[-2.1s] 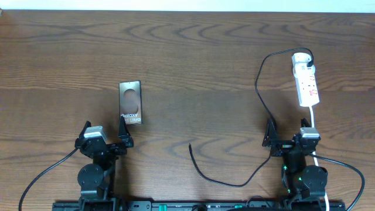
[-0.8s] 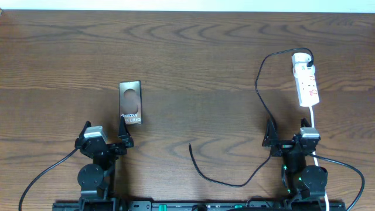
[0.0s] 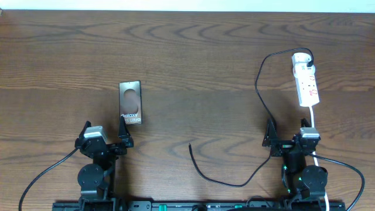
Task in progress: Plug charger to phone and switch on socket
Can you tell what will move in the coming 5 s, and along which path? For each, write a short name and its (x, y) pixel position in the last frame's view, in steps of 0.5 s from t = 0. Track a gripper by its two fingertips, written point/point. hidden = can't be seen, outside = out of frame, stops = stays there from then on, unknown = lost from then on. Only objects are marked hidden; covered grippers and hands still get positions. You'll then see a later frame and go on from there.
robot's left gripper: (92, 122)/(123, 119) (92, 122)/(123, 119) (88, 121)/(120, 116) (78, 68)/(113, 64) (100, 75)/(128, 74) (101, 77)/(130, 74) (112, 97)/(138, 94) (114, 102)/(140, 99) (118, 100)/(144, 97) stops

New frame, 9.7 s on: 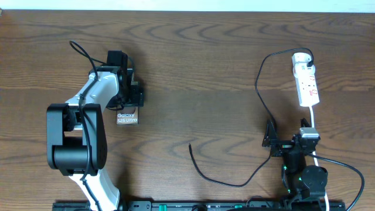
Galaxy smartphone: (127, 103) (127, 103) (127, 103) (127, 103) (128, 98) (130, 90) (131, 82) (152, 81) (159, 79) stops
robot's left gripper: (119, 104)/(140, 103) (120, 104)/(139, 103) (120, 104)/(139, 103) (120, 104)/(139, 103) (120, 104)/(139, 103) (119, 99)/(138, 98) (123, 84)/(143, 81) (150, 88)/(158, 70) (162, 90)/(159, 65) stops

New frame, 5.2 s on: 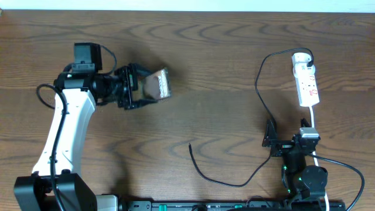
Galaxy smartphone: (154, 86) (144, 98) (138, 104) (136, 104) (134, 104) (134, 105) (141, 104) (146, 103) (149, 103) (150, 105) (152, 105)
robot's left gripper: (156, 97)/(153, 74) (139, 111)/(140, 89) (136, 115)/(138, 93) (134, 115)/(136, 93) (133, 115)/(135, 93) (132, 115)/(134, 93) (140, 113)/(142, 92) (144, 113)/(145, 92) (149, 114)/(151, 93) (149, 114)/(151, 92) (150, 105)/(150, 93)
robot's right gripper: (270, 119)/(302, 119) (270, 119)/(302, 119) (269, 120)/(301, 119) (259, 115)/(284, 113) (222, 73)/(228, 63) (179, 85)/(180, 82) (162, 93)/(169, 94) (152, 101)/(160, 100) (151, 103)/(155, 103) (153, 103)/(154, 103) (153, 106)/(153, 106)

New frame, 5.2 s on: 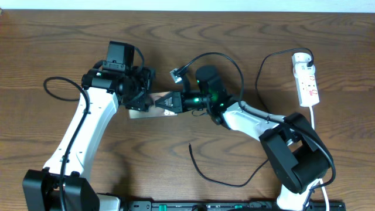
Galaxy smartphone: (152, 105) (201, 70) (202, 50) (183, 57) (169, 66) (166, 67) (163, 66) (163, 65) (162, 64) stops
robot's left gripper: (151, 101)/(156, 77) (163, 64)/(175, 43) (167, 54)/(173, 39) (164, 61)/(167, 45) (151, 57)/(153, 41) (149, 57)/(149, 43) (147, 55)/(146, 42) (147, 52)/(146, 43) (148, 52)/(147, 45) (150, 52)/(149, 50) (150, 51)/(149, 51)
robot's right gripper: (158, 103)/(158, 103) (207, 67)/(207, 67) (215, 46)/(215, 46) (176, 61)/(176, 61) (173, 67)/(173, 67) (170, 68)/(170, 68) (168, 67)/(168, 67) (168, 66)/(168, 66) stops

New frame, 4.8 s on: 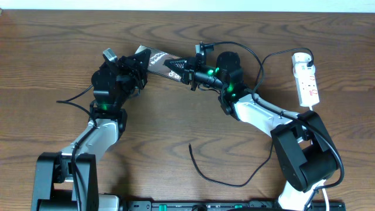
Galaxy smartphone: (160, 63) (159, 63) (141, 66) (124, 80) (127, 90) (111, 91) (99, 93) stops
robot's left gripper: (150, 51)/(149, 51) (149, 50)/(149, 50) (130, 52)/(129, 51) (115, 64)/(115, 64) (122, 71)/(122, 71) (111, 74)/(111, 74) (91, 75)/(91, 75) stops
robot's right gripper: (165, 65)/(166, 66) (159, 63)/(164, 82) (162, 64)/(168, 80) (176, 74)/(188, 83) (185, 77)/(206, 83) (190, 104)/(215, 103) (183, 136)/(206, 132) (185, 147)/(205, 145) (188, 151)/(201, 149) (188, 153)/(198, 152) (190, 154)/(195, 153)

